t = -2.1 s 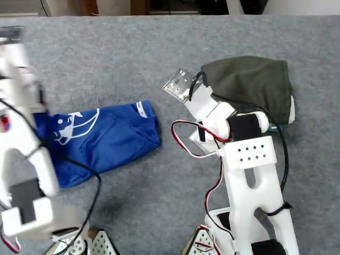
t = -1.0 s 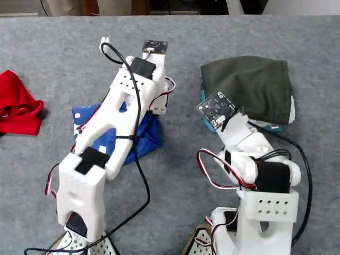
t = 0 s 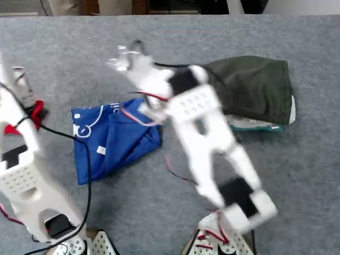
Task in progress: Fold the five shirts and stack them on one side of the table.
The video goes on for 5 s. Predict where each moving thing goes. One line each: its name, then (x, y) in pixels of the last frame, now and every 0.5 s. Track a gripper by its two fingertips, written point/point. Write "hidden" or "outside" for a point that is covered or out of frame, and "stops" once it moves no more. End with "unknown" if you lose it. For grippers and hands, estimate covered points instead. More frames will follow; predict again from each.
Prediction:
left gripper: (17, 109)/(25, 109) (5, 125)/(12, 122) (3, 130)/(10, 127) (3, 133)/(10, 130) (3, 133)/(10, 130) (3, 133)/(10, 130) (3, 134)/(10, 131) (6, 137)/(13, 133) (9, 140)/(16, 136) (12, 143)/(19, 139) (8, 146)/(16, 141)
right gripper: (142, 101)/(151, 95) (109, 116)/(115, 108) (115, 123)/(120, 117) (115, 123)/(120, 117) (108, 122)/(112, 115) (114, 134)/(118, 127) (112, 129)/(116, 121) (107, 120)/(111, 112) (110, 120)/(114, 112) (113, 120)/(117, 113) (116, 125)/(119, 118)

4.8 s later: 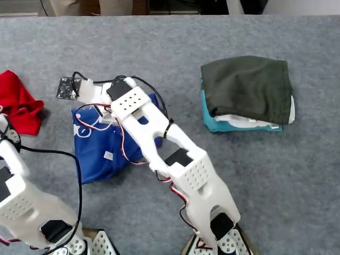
blue printed shirt: (114, 138) (116, 139) (122, 140) stops
left gripper: (8, 146)/(16, 141) (8, 146)/(16, 141) (7, 147)/(14, 142) (7, 147)/(14, 142) (8, 145)/(16, 141) (14, 139)/(22, 136) (37, 130)/(46, 127) (69, 118)/(81, 116) (77, 114)/(86, 113) (85, 110)/(90, 110) (67, 101)/(74, 100)
right gripper: (106, 120)/(110, 112) (130, 133)/(133, 129) (150, 131)/(154, 126) (138, 131)/(143, 126) (132, 131)/(137, 126) (148, 128)/(153, 122) (156, 130)/(162, 123) (158, 135)/(165, 129) (154, 121)/(160, 116) (150, 106)/(156, 102) (152, 113)/(158, 108)

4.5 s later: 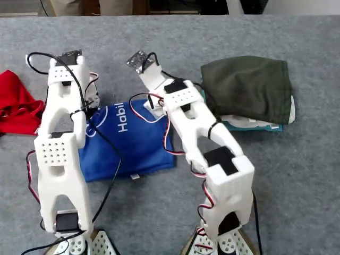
blue printed shirt: (122, 139) (121, 139) (119, 138) (118, 138) (116, 137) (111, 135) (108, 135) (144, 118) (223, 85) (257, 81) (262, 86)
olive green folded shirt: (248, 89) (248, 89) (248, 89) (248, 89) (248, 89) (248, 89) (248, 89) (249, 90) (254, 90) (259, 92) (260, 92)
left gripper: (85, 110)/(90, 110) (67, 101)/(74, 100) (48, 92)/(58, 91) (40, 97)/(50, 96) (34, 117)/(45, 114) (25, 122)/(35, 118) (17, 126)/(27, 122) (16, 127)/(25, 122) (15, 127)/(25, 123) (18, 125)/(28, 121) (20, 126)/(30, 122)
right gripper: (150, 106)/(156, 102) (152, 113)/(158, 108) (153, 119)/(160, 113) (149, 141)/(160, 136) (136, 136)/(152, 132) (130, 128)/(143, 126) (133, 122)/(140, 121) (170, 98)/(176, 97) (248, 75)/(254, 76) (288, 74)/(294, 76) (285, 74)/(297, 78)

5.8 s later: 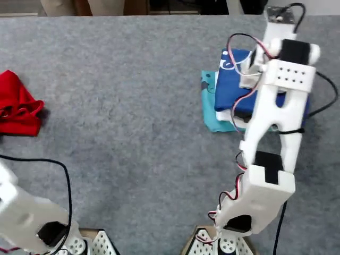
red shirt: (15, 106) (15, 107) (15, 108) (80, 158) (93, 163) (84, 156) (96, 143) (125, 130) (129, 131) stops
left gripper: outside outside outside (126, 142)/(131, 148) (24, 114)/(29, 110) outside outside outside outside outside outside
right gripper: (249, 66)/(263, 69) (230, 62)/(244, 64) (211, 57)/(226, 58) (218, 66)/(232, 67) (159, 91)/(173, 86) (128, 122)/(136, 117) (130, 126)/(135, 122) (153, 95)/(160, 91) (120, 101)/(130, 94) (86, 136)/(94, 128) (80, 140)/(86, 134)

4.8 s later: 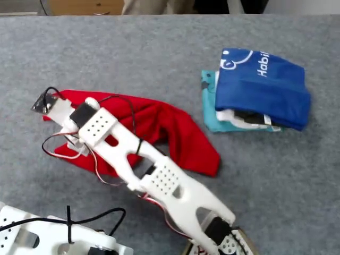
right gripper: (78, 145)/(83, 138) (84, 134)/(91, 128) (91, 124)/(98, 117) (93, 117)/(101, 109) (88, 115)/(98, 107) (94, 111)/(105, 103) (100, 112)/(110, 106) (90, 125)/(99, 119) (79, 135)/(89, 128) (73, 147)/(81, 138) (76, 158)/(82, 148)

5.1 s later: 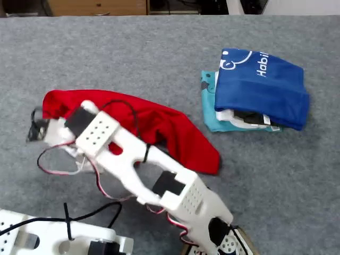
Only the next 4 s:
red shirt: (133, 130) (133, 130) (133, 130) (133, 130) (133, 129) (129, 127) (117, 128) (143, 146) (150, 152)
left gripper: outside outside outside outside outside outside outside (4, 148)/(15, 146) (73, 155)/(89, 159)
right gripper: (77, 160)/(82, 150) (73, 171)/(76, 160) (73, 170)/(76, 160) (72, 163)/(74, 155) (64, 132)/(65, 126) (59, 100)/(63, 93) (72, 65)/(79, 54) (137, 68)/(143, 63) (163, 80)/(170, 75)

